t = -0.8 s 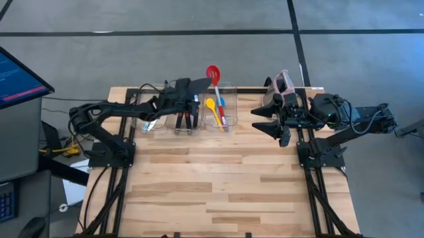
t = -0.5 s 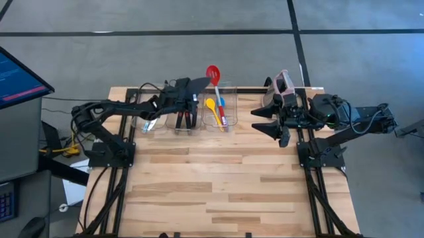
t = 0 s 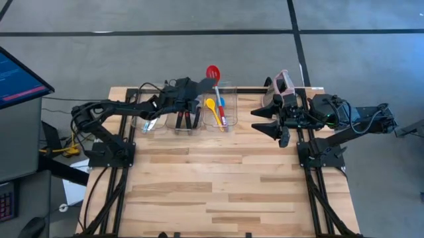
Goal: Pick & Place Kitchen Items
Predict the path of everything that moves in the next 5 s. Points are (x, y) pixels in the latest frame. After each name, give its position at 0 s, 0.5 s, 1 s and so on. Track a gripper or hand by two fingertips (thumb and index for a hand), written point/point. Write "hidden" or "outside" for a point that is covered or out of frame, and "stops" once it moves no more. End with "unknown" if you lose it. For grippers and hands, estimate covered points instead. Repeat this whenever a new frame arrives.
robot's left gripper: (197, 102)/(199, 102) (190, 90)/(194, 90) (183, 88)/(183, 90) (181, 114)/(181, 114) (180, 120)/(180, 120) (170, 119)/(170, 119) (157, 108)/(157, 108) (141, 103)/(141, 103) (146, 111)/(146, 111) stops
robot's right gripper: (252, 125)/(251, 113) (252, 125)/(251, 113) (250, 123)/(250, 112) (243, 126)/(244, 115) (242, 123)/(243, 115) (256, 119)/(256, 119) (277, 115)/(277, 115) (291, 113)/(291, 113) (297, 115)/(297, 115) (284, 124)/(284, 124) (271, 134)/(271, 134)

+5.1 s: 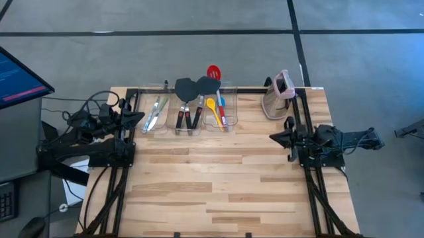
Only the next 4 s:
human hand: outside outside outside outside outside outside outside (2, 236)/(13, 223) (15, 235)/(30, 221)
robot's left gripper: (146, 114)/(146, 114) (148, 116)/(148, 117) (151, 122)/(151, 123) (163, 132)/(163, 133) (166, 134)/(166, 134) stops

